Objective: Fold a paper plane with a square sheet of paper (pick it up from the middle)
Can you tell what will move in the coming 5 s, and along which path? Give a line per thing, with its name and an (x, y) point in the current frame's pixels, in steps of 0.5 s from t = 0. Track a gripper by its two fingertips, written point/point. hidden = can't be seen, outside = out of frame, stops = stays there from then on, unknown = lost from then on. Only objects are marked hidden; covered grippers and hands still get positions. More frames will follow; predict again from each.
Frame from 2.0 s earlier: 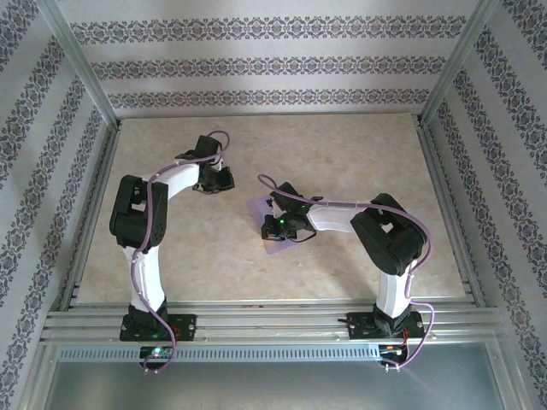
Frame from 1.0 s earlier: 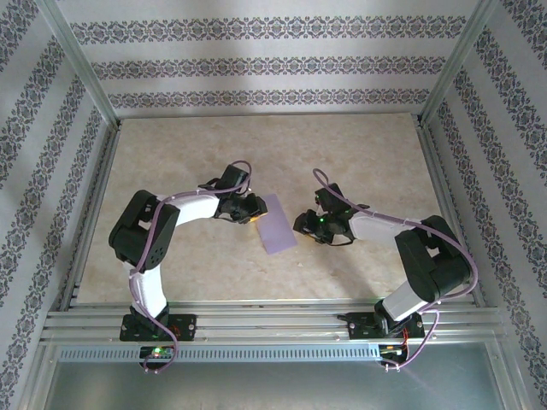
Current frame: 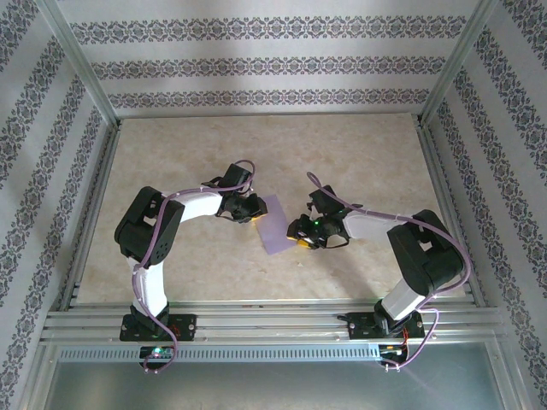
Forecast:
robot's left gripper: (260, 216)/(265, 214) (260, 216)/(265, 214) (260, 216)/(265, 214) (260, 216)/(265, 214) (260, 216)/(265, 214) (260, 216)/(265, 214) (260, 216)/(265, 214) (261, 216)/(266, 214) (263, 213)/(269, 211) (264, 214)/(271, 212) (264, 230)/(268, 228)
robot's right gripper: (289, 237)/(297, 242) (290, 238)/(299, 242) (289, 239)/(298, 243) (285, 238)/(294, 241) (281, 235)/(290, 238) (289, 238)/(300, 241) (288, 240)/(299, 243) (282, 239)/(292, 242) (286, 234)/(298, 237) (298, 232)/(312, 239) (296, 234)/(309, 241)

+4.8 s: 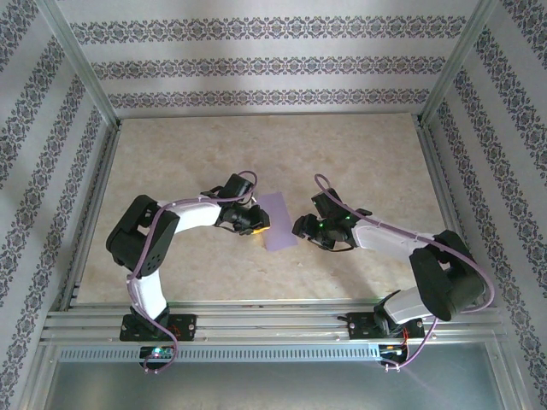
robot's right gripper: (297, 232)/(310, 240) (291, 233)/(305, 240) (285, 234)/(298, 240) (287, 234)/(300, 240) (286, 237)/(299, 242) (284, 235)/(296, 240) (286, 235)/(295, 238) (288, 237)/(297, 240) (289, 237)/(295, 239) (293, 236)/(293, 236) (300, 241)/(301, 241)

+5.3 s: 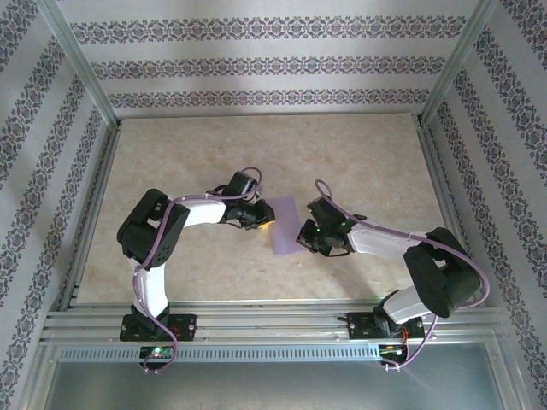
robot's left gripper: (270, 222)/(274, 220) (271, 222)/(274, 220) (271, 221)/(275, 220) (271, 221)/(275, 220) (271, 221)/(275, 220) (271, 221)/(275, 220) (271, 221)/(275, 220) (271, 221)/(275, 220) (266, 217)/(269, 216) (249, 208)/(252, 205) (260, 219)/(263, 217)
robot's right gripper: (300, 242)/(301, 243) (300, 243)/(300, 243) (288, 232)/(288, 232) (281, 231)/(281, 231) (280, 230)/(280, 230) (279, 231)/(279, 231) (278, 231)/(279, 231) (277, 231)/(277, 231) (277, 230)/(279, 232) (271, 225)/(280, 231) (277, 229)/(281, 231)

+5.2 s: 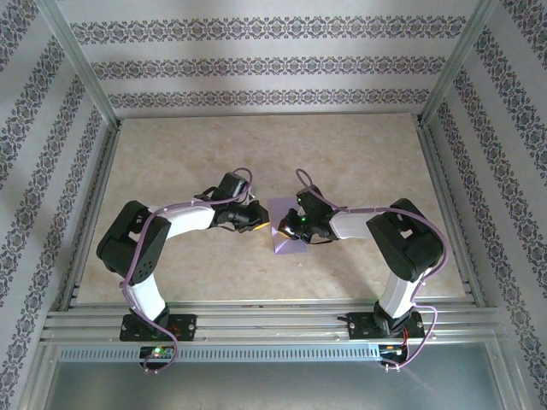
robot's left gripper: (267, 223)/(269, 222) (275, 224)/(276, 223) (274, 228)/(275, 228) (274, 229)/(274, 229) (274, 229)/(274, 229) (274, 229)/(274, 229) (282, 227)/(284, 227) (278, 249)/(279, 248) (275, 250)/(276, 250) (276, 248)/(277, 248) (275, 245)/(275, 245)
robot's right gripper: (280, 231)/(280, 231) (280, 231)/(280, 231) (280, 231)/(280, 231) (281, 230)/(281, 230) (288, 228)/(288, 228) stops

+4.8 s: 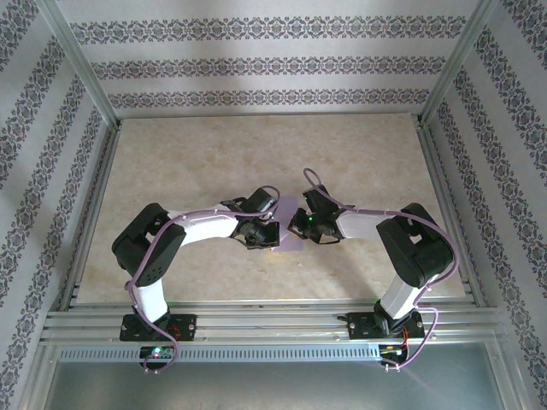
robot's left gripper: (276, 245)/(276, 245) (275, 245)/(275, 245) (275, 245)/(275, 245) (275, 245)/(275, 245) (274, 247)/(274, 247) (267, 251)/(267, 251) (274, 242)/(274, 242) stops
robot's right gripper: (291, 230)/(291, 231) (290, 230)/(291, 230) (284, 223)/(284, 223) (280, 233)/(281, 233) (283, 235)/(283, 235) (282, 234)/(282, 235) (282, 234)/(282, 234) (284, 232)/(284, 232) (280, 235)/(280, 235) stops

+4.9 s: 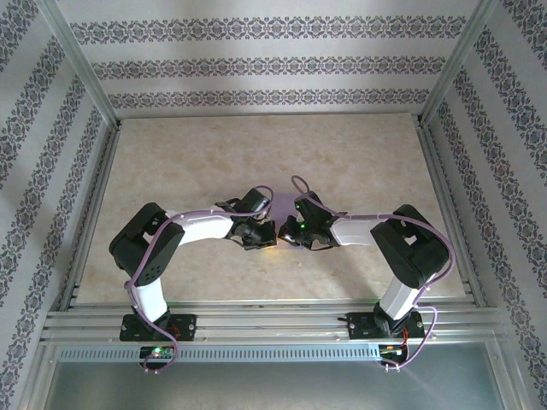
robot's left gripper: (274, 245)/(274, 244) (272, 245)/(272, 244) (274, 243)/(274, 243) (274, 243)/(274, 243) (274, 243)/(274, 243) (273, 244)/(274, 243) (273, 243)/(274, 243) (273, 244)/(274, 244) (274, 242)/(274, 242) (280, 217)/(284, 216) (278, 228)/(280, 228)
robot's right gripper: (280, 237)/(280, 237) (283, 235)/(283, 235) (299, 224)/(299, 224) (289, 218)/(289, 218) (288, 228)/(288, 228) (307, 215)/(307, 216) (289, 224)/(289, 224) (294, 226)/(294, 226) (315, 211)/(316, 211) (302, 218)/(307, 223) (298, 227)/(305, 233)

